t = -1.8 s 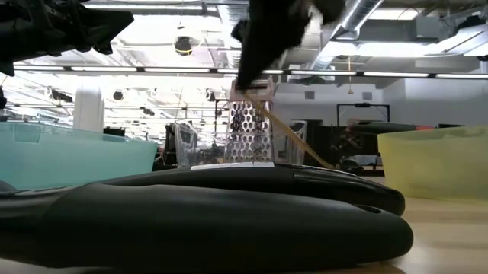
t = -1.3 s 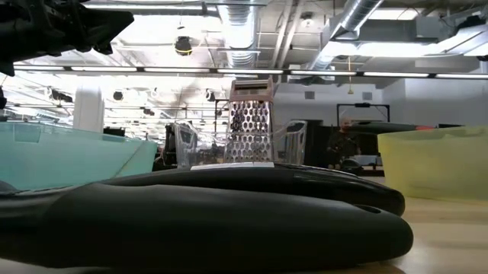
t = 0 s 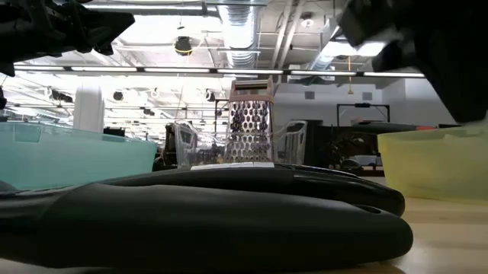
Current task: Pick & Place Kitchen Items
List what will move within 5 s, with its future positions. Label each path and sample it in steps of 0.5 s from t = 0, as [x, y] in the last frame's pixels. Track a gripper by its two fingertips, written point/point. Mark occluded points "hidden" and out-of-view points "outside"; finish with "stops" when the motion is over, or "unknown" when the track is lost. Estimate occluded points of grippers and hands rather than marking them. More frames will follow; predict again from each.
black and red handled utensil: [412, 131] [422, 136] [429, 140] stops
robot's left gripper: [134, 19]/[134, 19] [134, 20]/[134, 20] [135, 20]/[134, 20] [134, 19]/[134, 19] [138, 26]/[138, 26] stops
robot's right gripper: [481, 123]/[471, 124] [452, 156]/[450, 156] [396, 140]/[395, 139] [238, 51]/[253, 67] [180, 113]/[211, 130] [178, 191]/[212, 190] [221, 211]/[230, 208] [237, 209]/[237, 209] [270, 193]/[270, 193] [257, 134]/[258, 134] [250, 161]/[257, 160]

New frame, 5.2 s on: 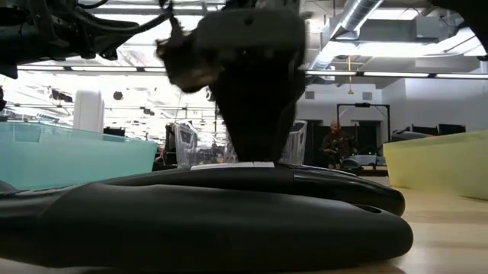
robot's right gripper: [256, 195]/[262, 186] [272, 223]/[272, 218] [268, 218]/[268, 217] [258, 205]/[258, 205] [263, 184]/[263, 184] [314, 154]/[312, 155] [293, 189]/[307, 191] [237, 171]/[261, 178] [180, 124]/[182, 125] [275, 202]/[275, 202] [166, 147]/[167, 147]

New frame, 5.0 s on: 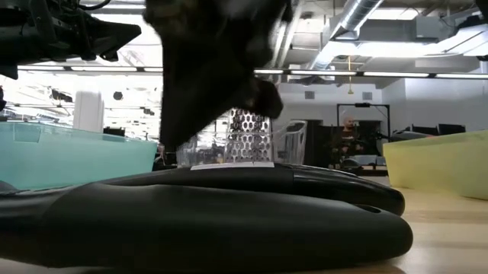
robot's right gripper: [166, 147]/[167, 147] [271, 208]/[271, 208] [295, 205]/[295, 205] [303, 129]/[296, 128] [275, 142]/[257, 139] [302, 190]/[283, 184] [295, 206]/[282, 201] [288, 203]/[288, 203] [277, 168]/[276, 168] [270, 99]/[270, 99] [302, 169]/[295, 166]

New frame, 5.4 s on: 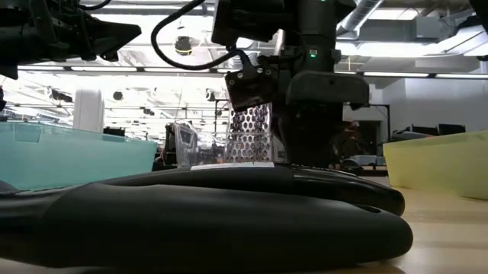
robot's right gripper: [306, 207]/[298, 199] [304, 216]/[303, 215] [299, 201]/[299, 201] [298, 193]/[298, 193] [291, 158]/[291, 158] [304, 84]/[304, 84] [315, 36]/[315, 36] [341, 78]/[340, 83] [336, 98]/[333, 107] [325, 159]/[328, 159] [337, 207]/[336, 203]

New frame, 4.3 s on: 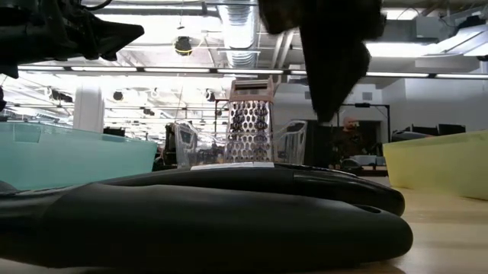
robot's left gripper: [143, 30]/[143, 30] [143, 30]/[143, 30] [141, 23]/[141, 23] [156, 64]/[156, 63] [181, 118]/[181, 118] [188, 136]/[187, 130] [193, 117]/[187, 107] [191, 160]/[179, 152] [206, 185]/[193, 179] [189, 199]/[173, 194] [180, 209]/[177, 208]
robot's right gripper: [318, 116]/[322, 123] [336, 204]/[336, 199] [333, 211]/[333, 208] [330, 208]/[330, 208] [339, 197]/[339, 197] [345, 198]/[345, 198] [350, 200]/[350, 200] stops

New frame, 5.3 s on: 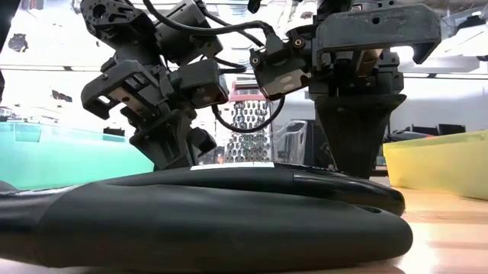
thin wooden utensil: hidden [191, 168] [211, 157] [227, 148] hidden hidden hidden hidden hidden [301, 165] [299, 165]
robot's left gripper: [180, 209]/[180, 209] [199, 166]/[199, 166] [222, 93]/[222, 92] [219, 121]/[219, 121] [205, 148]/[205, 148] [193, 181]/[189, 180] [191, 193]/[191, 193] [196, 181]/[196, 181] [211, 121]/[208, 116] [212, 158]/[206, 155] [214, 158]/[206, 155]
robot's right gripper: [351, 199]/[351, 199] [351, 81]/[350, 84] outside [324, 4]/[331, 14] [297, 125]/[296, 120] [309, 184]/[305, 176] [329, 201]/[322, 194] [333, 201]/[332, 201] [339, 193]/[339, 193] [341, 172]/[341, 172] [341, 172]/[341, 172]

